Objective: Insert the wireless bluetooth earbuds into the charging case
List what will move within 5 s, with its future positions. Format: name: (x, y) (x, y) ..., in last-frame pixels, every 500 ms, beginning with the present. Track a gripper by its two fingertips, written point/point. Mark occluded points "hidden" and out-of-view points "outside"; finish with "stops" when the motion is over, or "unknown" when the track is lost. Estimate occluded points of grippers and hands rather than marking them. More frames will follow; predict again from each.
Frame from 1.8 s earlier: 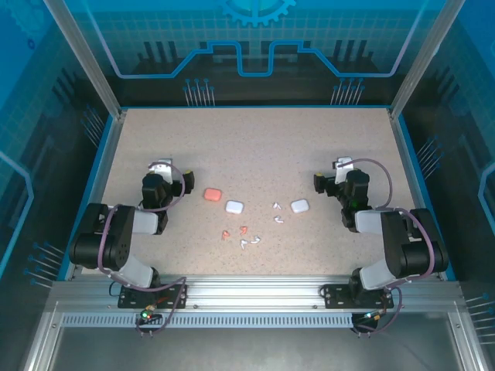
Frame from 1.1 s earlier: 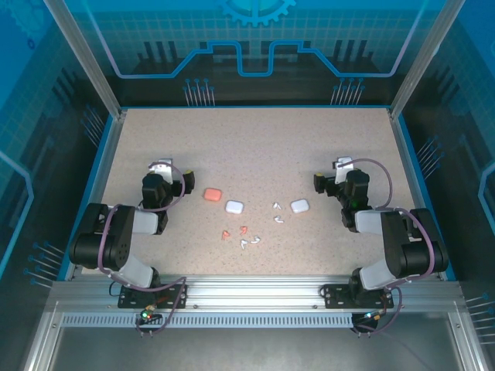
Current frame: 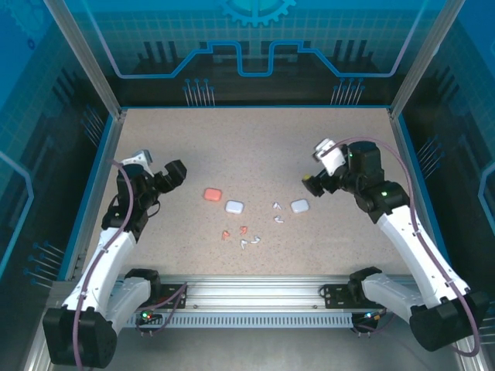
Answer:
white charging case: (300, 206) (300, 206) (300, 206) (300, 206) (300, 206) (300, 206) (300, 205) (296, 195) (287, 186) (280, 186) (275, 188)
robot's left gripper: (158, 175)/(180, 165) (166, 184)/(186, 174) (166, 188)/(187, 177) (167, 188)/(187, 178) (167, 189)/(188, 178) (167, 189)/(188, 178) (166, 188)/(187, 179) (170, 187)/(190, 178) (212, 184)/(227, 179) (247, 188)/(259, 185) (266, 192)/(274, 190)
robot's right gripper: (307, 175)/(330, 154) (307, 213)/(310, 184) (307, 216)/(302, 190) (304, 219)/(297, 195) (304, 217)/(298, 198) (303, 216)/(299, 202) (302, 213)/(300, 203) (297, 203)/(297, 192) (287, 191)/(289, 179) (276, 193)/(279, 180) (274, 195)/(276, 182)

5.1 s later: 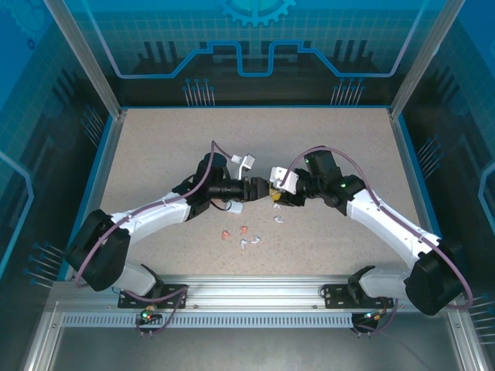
white charging case: (275, 188) (273, 188) (272, 188) (267, 175) (266, 170) (268, 172) (268, 172) (268, 173) (266, 178) (250, 181) (241, 185)
robot's left gripper: (267, 193)/(274, 191) (271, 194)/(275, 193) (271, 193)/(274, 192) (265, 177)/(268, 179) (264, 170)/(266, 175) (265, 173)/(267, 179) (266, 173)/(268, 179) (267, 176)/(268, 182) (266, 179)/(267, 185) (249, 184)/(251, 190) (238, 189)/(241, 195)
robot's right gripper: (273, 195)/(276, 182) (271, 198)/(274, 185) (271, 198)/(274, 183) (277, 197)/(288, 166) (278, 189)/(293, 158) (273, 179)/(288, 147) (271, 173)/(286, 143) (272, 167)/(287, 137) (276, 166)/(294, 137) (290, 165)/(315, 156) (284, 188)/(303, 184)

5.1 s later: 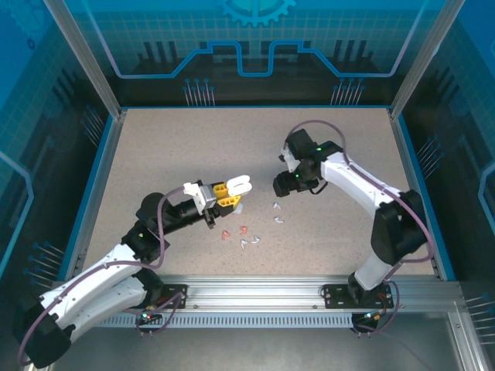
white charging case: (239, 186) (239, 186) (239, 186) (239, 186) (239, 186) (240, 185) (244, 182) (251, 175) (250, 174) stops
robot's left gripper: (237, 189)/(240, 195) (237, 190)/(240, 196) (237, 190)/(240, 196) (237, 189)/(239, 195) (237, 189)/(239, 195) (236, 189)/(239, 195) (243, 185)/(246, 191) (249, 179)/(253, 184) (250, 177)/(253, 182) stops
robot's right gripper: (280, 192)/(298, 187) (270, 203)/(283, 196) (270, 207)/(280, 201) (271, 208)/(279, 203) (272, 209)/(279, 204) (273, 209)/(279, 206) (272, 177)/(278, 175) (273, 158)/(279, 154) (255, 162)/(260, 158) (254, 169)/(259, 165) (255, 168)/(261, 164)

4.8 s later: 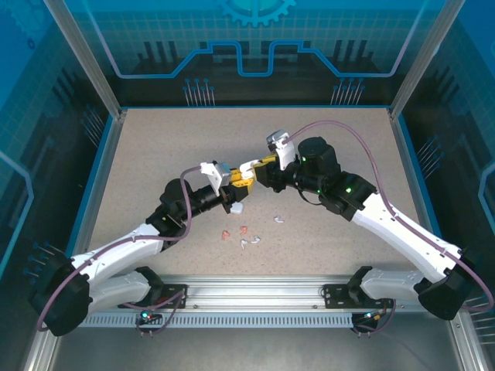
white charging case: (250, 170) (249, 169) (250, 168) (250, 167) (247, 166) (240, 167) (237, 171) stops
white earbud: hidden hidden hidden (258, 167) (254, 165) (248, 167) (245, 171) stops
robot's left gripper: (250, 175)/(253, 179) (249, 174)/(252, 179) (249, 173)/(253, 178) (250, 173)/(253, 177) (246, 170)/(249, 175) (240, 171)/(244, 177) (236, 175)/(239, 181) stops
robot's right gripper: (255, 168)/(260, 163) (255, 167)/(261, 163) (254, 170)/(262, 164) (266, 164)/(283, 153) (286, 189)/(305, 185) (275, 227)/(293, 222) (268, 227)/(284, 220) (268, 228)/(283, 222) (268, 220)/(283, 216) (272, 216)/(284, 214) (271, 215)/(281, 214)

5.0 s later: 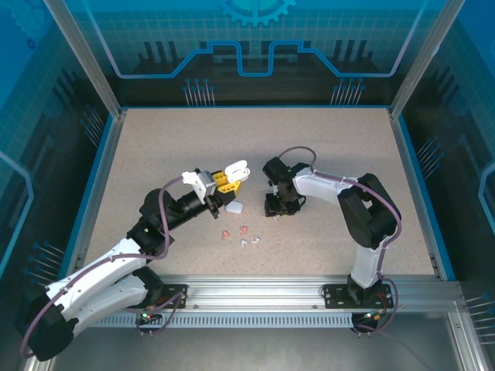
white charging case: (237, 172) (237, 174) (237, 175) (242, 174) (248, 171) (248, 168) stops
white earbud: (245, 172) (245, 174) (244, 175) (250, 174) (255, 172) hidden hidden hidden hidden hidden hidden
white earbud: (277, 217) (276, 217) (275, 216) hidden hidden hidden hidden hidden hidden hidden (245, 170)
robot's left gripper: (236, 176)/(240, 181) (236, 177)/(240, 182) (236, 179)/(239, 184) (241, 178)/(245, 183) (248, 174)/(251, 178) (248, 171)/(252, 175) stops
robot's right gripper: (271, 215)/(281, 214) (272, 215)/(280, 215) (271, 213)/(278, 213) (273, 177)/(279, 177) (260, 158)/(266, 156) (248, 158)/(254, 155) (244, 163)/(250, 160) (242, 163)/(248, 160) (242, 165)/(249, 161) (242, 169)/(254, 162) (261, 153)/(284, 142)

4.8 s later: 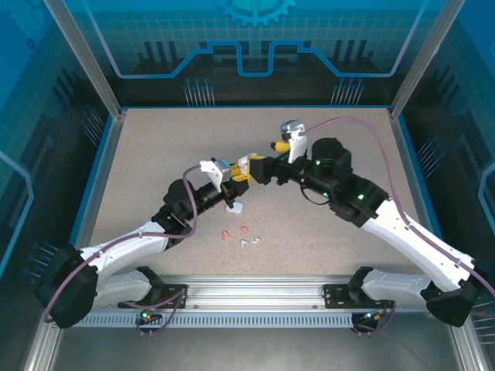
white charging case: (248, 165) (249, 167) (250, 169) (251, 172) (252, 175) (254, 176) (267, 181) (281, 188) (283, 190) stops
robot's left gripper: (248, 169)/(252, 173) (249, 171)/(252, 176) (250, 173)/(253, 178) (251, 175)/(254, 179) (251, 176)/(254, 180) (248, 179)/(252, 182) (266, 183)/(270, 185) (280, 191)/(284, 191) (282, 196)/(286, 195) (273, 195)/(281, 195) (252, 170)/(266, 172)
robot's right gripper: (250, 158)/(272, 146) (256, 163)/(272, 153) (248, 170)/(258, 164) (250, 170)/(258, 164) (255, 172)/(265, 164) (285, 165)/(309, 156) (305, 162)/(332, 158) (313, 171)/(341, 170) (316, 176)/(344, 176) (316, 180)/(344, 180) (313, 180)/(339, 178)

